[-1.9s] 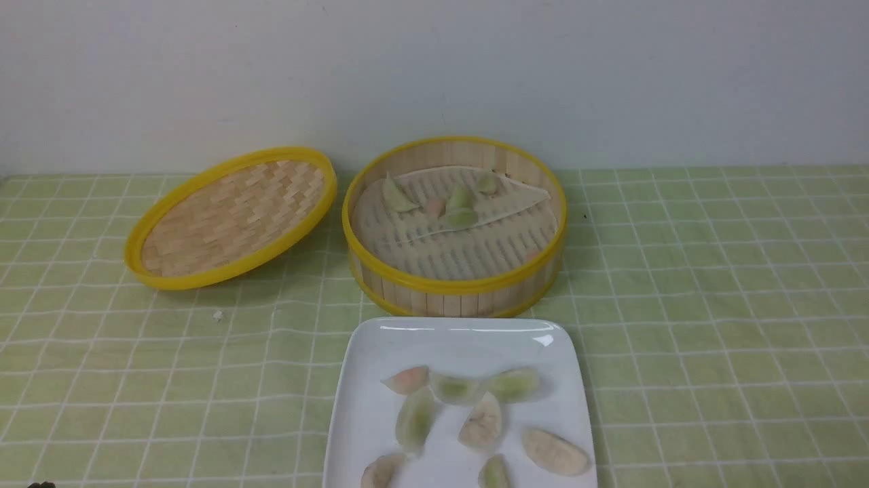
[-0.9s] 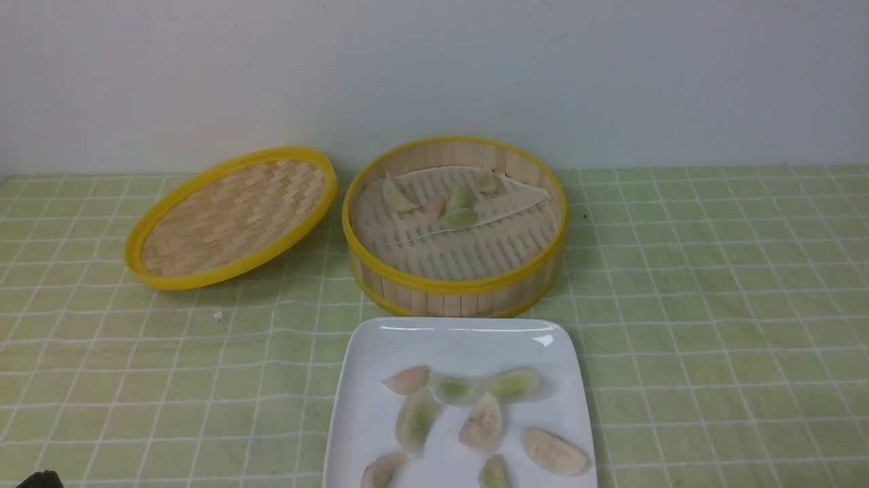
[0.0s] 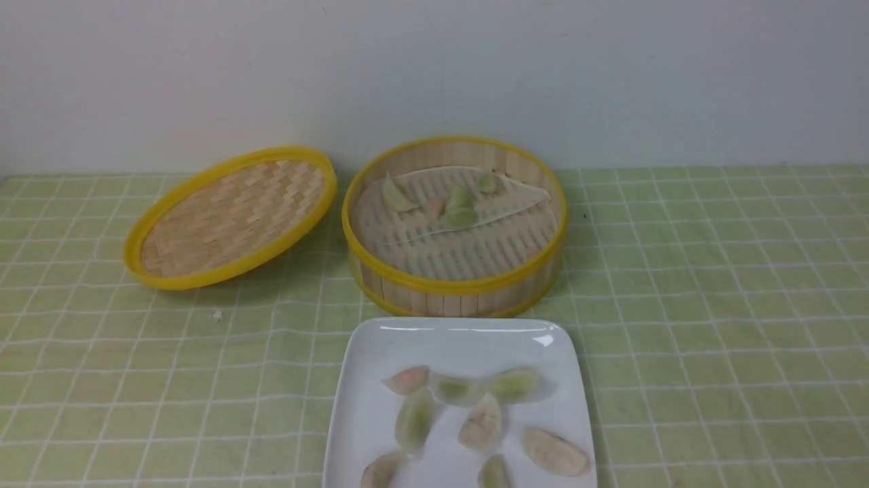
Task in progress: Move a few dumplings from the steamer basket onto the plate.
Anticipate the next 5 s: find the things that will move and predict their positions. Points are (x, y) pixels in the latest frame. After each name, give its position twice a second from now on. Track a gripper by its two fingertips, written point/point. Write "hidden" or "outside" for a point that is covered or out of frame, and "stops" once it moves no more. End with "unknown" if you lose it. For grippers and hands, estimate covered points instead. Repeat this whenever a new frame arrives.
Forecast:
robot's left gripper: outside (231, 205)/(231, 205) (376, 162)/(377, 163) (393, 167)/(423, 197) (392, 187)/(423, 209) (393, 209)/(393, 209) (414, 137)/(417, 139) (387, 175)/(423, 198) (394, 200)/(409, 208) (410, 163)/(426, 170) (419, 144)/(436, 150)
robot's right gripper: outside outside outside outside (865, 286)/(865, 286) (854, 292)/(854, 292) (852, 294)/(852, 294) (844, 291)/(844, 291) (839, 289)/(839, 289) (838, 288)/(838, 288) (832, 285)/(832, 285)

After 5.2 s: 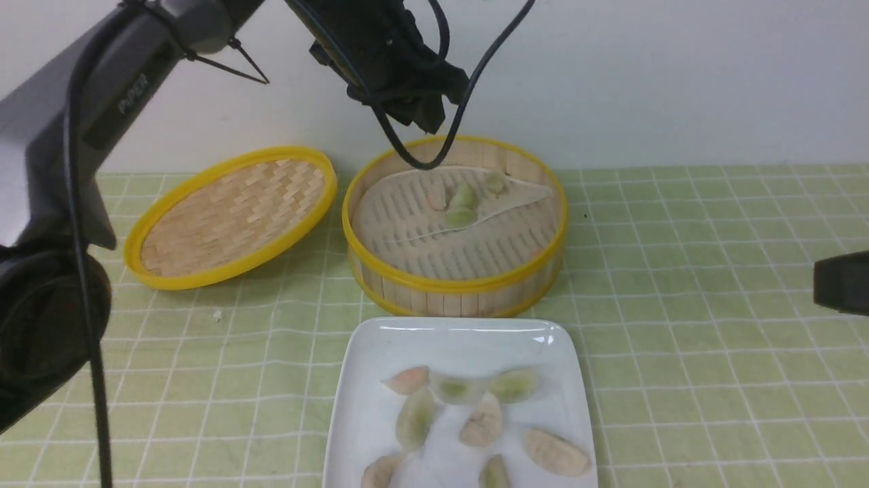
green dumpling: (496, 183) (496, 183) (496, 183) (496, 183) (496, 183) (496, 183) hidden hidden hidden (525, 458) (530, 463)
whitish pink dumpling: (482, 423) (482, 423) (482, 423) (482, 423) (482, 423) (482, 423) (482, 423) (482, 423) (478, 429) (471, 439) (470, 441)
robot's left gripper: (417, 118)/(435, 124) (398, 392)/(416, 403) (423, 459)/(446, 477) (412, 417)/(432, 430) (261, 295)/(261, 295) (53, 247)/(53, 247) (29, 235)/(29, 235) (29, 236)/(29, 236) (31, 240)/(31, 240) (67, 310)/(67, 310) (67, 311)/(67, 311)
robot's right gripper: (826, 284)/(826, 284) (823, 280)/(823, 280) (801, 276)/(801, 276) (695, 138)/(695, 138) (512, 129)/(521, 128) (485, 181)/(513, 178) (480, 189)/(501, 186) (494, 163)/(507, 161) (498, 195)/(514, 190) (499, 443)/(520, 429) (466, 232)/(518, 208)

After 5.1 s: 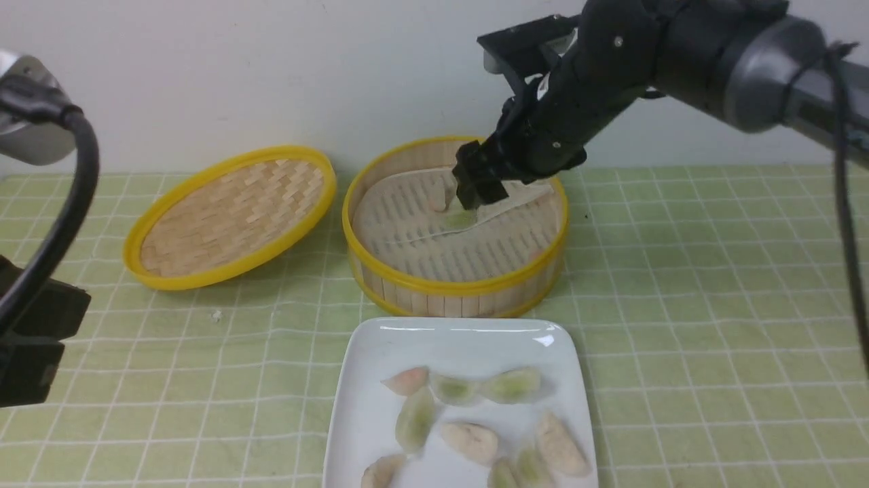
green dumpling: (463, 199) hidden hidden (464, 199) (467, 199) (467, 199) (467, 199) (467, 199) hidden hidden (494, 118)
robot's right gripper: (467, 199)/(518, 178) (446, 223)/(488, 201) (448, 233)/(482, 203) (462, 229)/(470, 220) (476, 166)/(476, 166) (481, 176)/(492, 168) (476, 156)/(506, 148) (459, 190)/(486, 177) (453, 208)/(477, 192) (450, 213)/(469, 197) (475, 109)/(500, 97)

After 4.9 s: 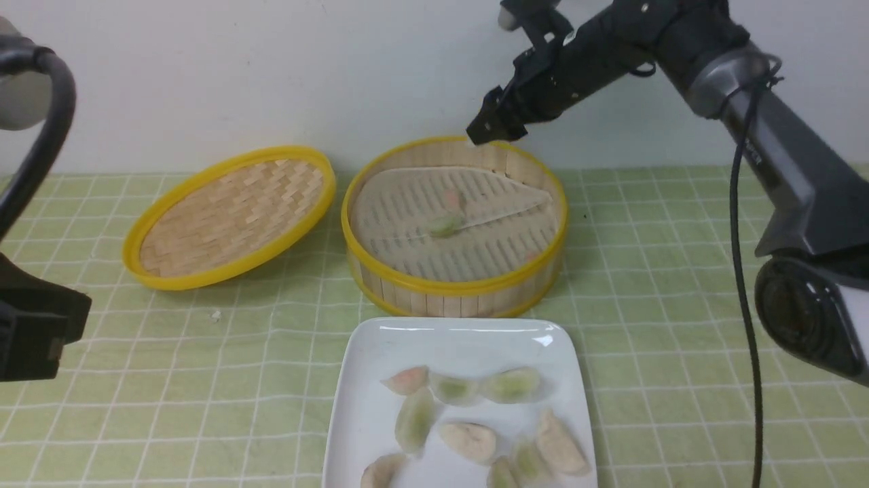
green dumpling: (483, 137) (524, 64) (513, 383) (494, 402) stops
robot's left gripper: (71, 316)/(71, 316) (71, 316)/(71, 316) (70, 315)/(70, 315) (70, 315)/(70, 315) (70, 315)/(70, 315) (93, 267)/(93, 267) outside outside (41, 359)/(41, 359) (44, 472)/(44, 472) outside
robot's right gripper: (473, 135)/(496, 121) (503, 49)/(535, 43) (514, 388)/(543, 367) (493, 388)/(540, 359) (731, 145)/(749, 137) outside outside outside stops

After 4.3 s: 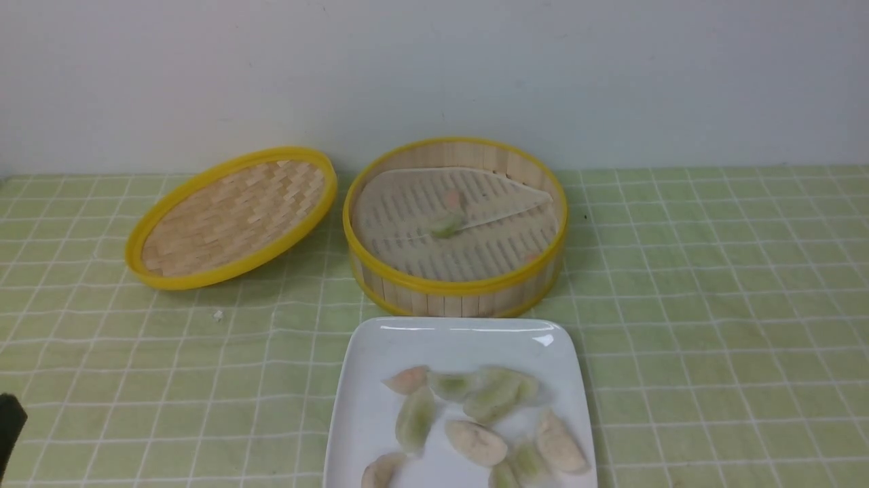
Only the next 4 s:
robot's left gripper: (21, 408)/(21, 408) outside stops

